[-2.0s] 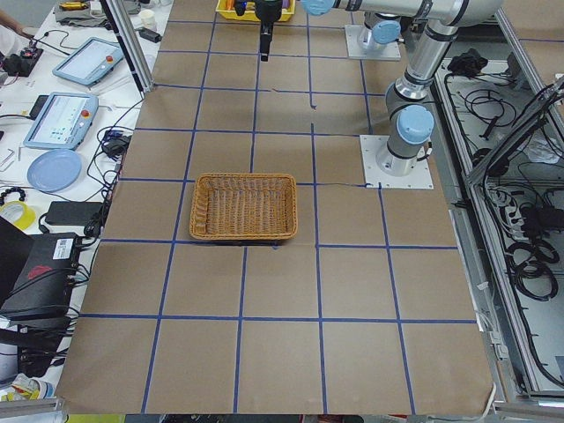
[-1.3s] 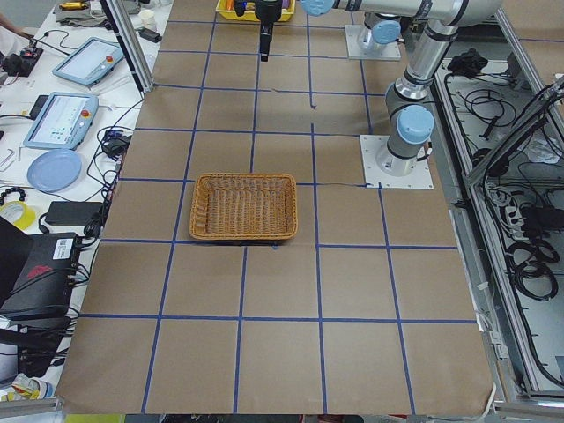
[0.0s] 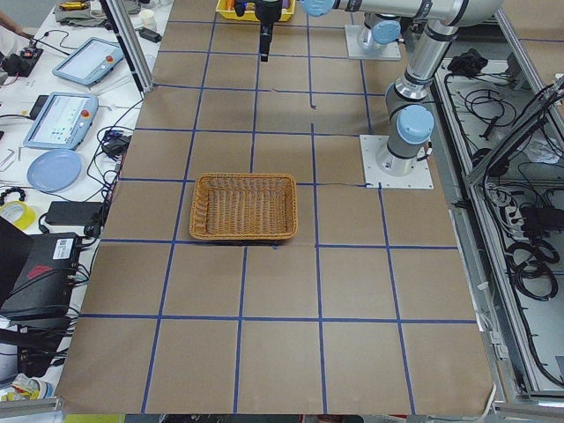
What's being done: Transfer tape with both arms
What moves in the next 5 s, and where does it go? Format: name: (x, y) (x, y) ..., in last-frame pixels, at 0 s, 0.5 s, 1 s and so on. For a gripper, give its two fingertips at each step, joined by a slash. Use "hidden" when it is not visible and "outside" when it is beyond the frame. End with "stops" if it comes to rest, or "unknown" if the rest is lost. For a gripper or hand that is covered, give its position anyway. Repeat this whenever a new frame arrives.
robot's right gripper: outside outside outside outside outside outside outside outside outside (266, 6)/outside (266, 7)/(265, 5)

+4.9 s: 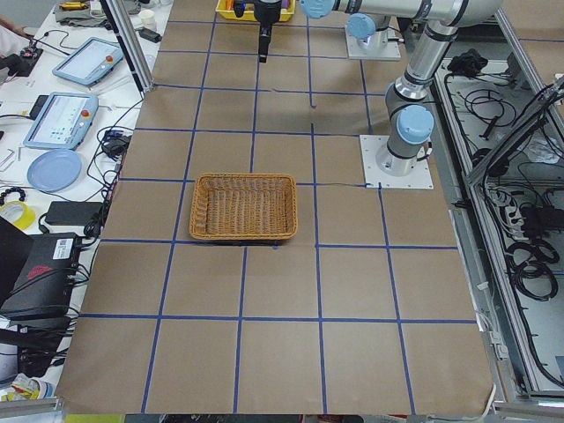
yellow tape roll: hidden hidden hidden hidden (233, 59) (255, 71) (277, 79) (293, 84) stops
robot's right gripper: (266, 8)/(265, 6) outside (247, 8)/(247, 5) (238, 41)/(239, 38) (232, 71)/(234, 69) (262, 90)/(263, 87) (290, 91)/(291, 88) (293, 95)/(294, 91) (281, 82)/(284, 70) (270, 18)/(273, 6) outside

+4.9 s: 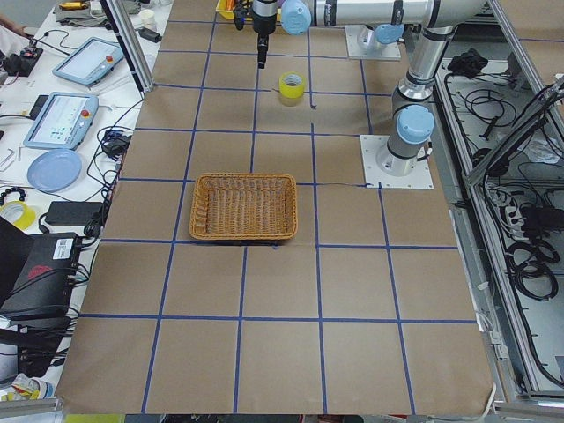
yellow tape roll: (292, 85) (292, 85) (292, 85) (292, 85) (292, 85) (285, 91) (271, 104) (257, 116) (247, 152) (242, 178) (237, 192)
robot's left gripper: (262, 69)/(263, 52) (283, 72)/(283, 57) (291, 88)/(293, 74) (292, 97)/(292, 84) (290, 100)/(290, 87) (290, 98)/(290, 92) (281, 95)/(281, 91) (260, 120)/(260, 117) (244, 172)/(245, 167) (228, 211)/(230, 206) (228, 217)/(230, 212)

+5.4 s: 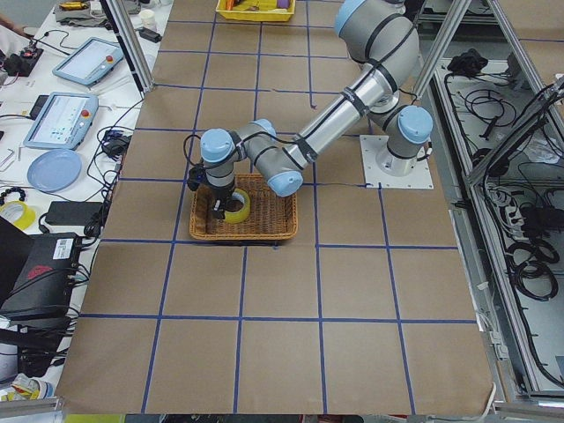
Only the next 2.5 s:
robot's left gripper: (223, 215)/(229, 199) (216, 156)/(225, 136) (241, 87)/(244, 70) (258, 60)/(259, 44) (263, 54)/(264, 38) (267, 54)/(268, 38)

